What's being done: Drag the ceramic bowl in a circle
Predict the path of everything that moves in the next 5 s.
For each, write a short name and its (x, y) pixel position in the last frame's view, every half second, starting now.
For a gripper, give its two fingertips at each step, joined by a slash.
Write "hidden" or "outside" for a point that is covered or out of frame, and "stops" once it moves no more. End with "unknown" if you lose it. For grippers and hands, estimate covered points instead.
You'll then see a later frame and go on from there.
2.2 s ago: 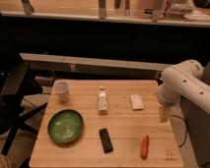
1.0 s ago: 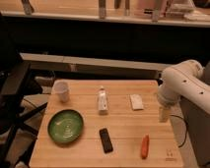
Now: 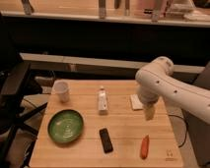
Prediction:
robot's right gripper: (148, 118)/(139, 95) (141, 117)/(129, 95) (138, 116)/(124, 95) (133, 114)/(117, 94) (128, 112)/(112, 93) (126, 110)/(109, 92) (123, 108)/(104, 92) (120, 107)/(101, 92) (117, 107)/(97, 93) (113, 106)/(93, 94) (110, 107)/(89, 95)

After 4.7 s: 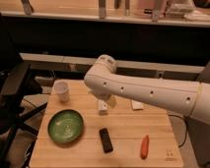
robot's right gripper: (112, 106)/(92, 94) (109, 107)/(88, 96) (107, 108)/(86, 98) (106, 109)/(84, 99) (104, 110)/(81, 102) (102, 112)/(79, 106) (99, 114)/(76, 110) (99, 117)/(76, 115) (99, 119)/(76, 120) (98, 122)/(75, 124) (96, 125)/(73, 128)

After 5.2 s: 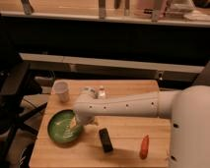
robot's right gripper: (96, 125)/(73, 129) (94, 126)/(72, 131) (93, 127)/(71, 132) (93, 128)/(71, 133) (93, 128)/(71, 134) (92, 129)/(71, 134) (87, 131)/(74, 133) (80, 128)/(79, 129) (80, 126)/(78, 126) (85, 122)/(83, 122) (88, 123)/(86, 123)

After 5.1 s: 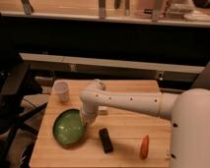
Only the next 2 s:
green ceramic bowl: (70, 127) (68, 129) (65, 129) (67, 128) (67, 128)
robot's right gripper: (88, 124)/(86, 124) (87, 126)/(85, 126) (83, 124)/(81, 124) (84, 122)/(82, 122) (86, 123)/(84, 123)

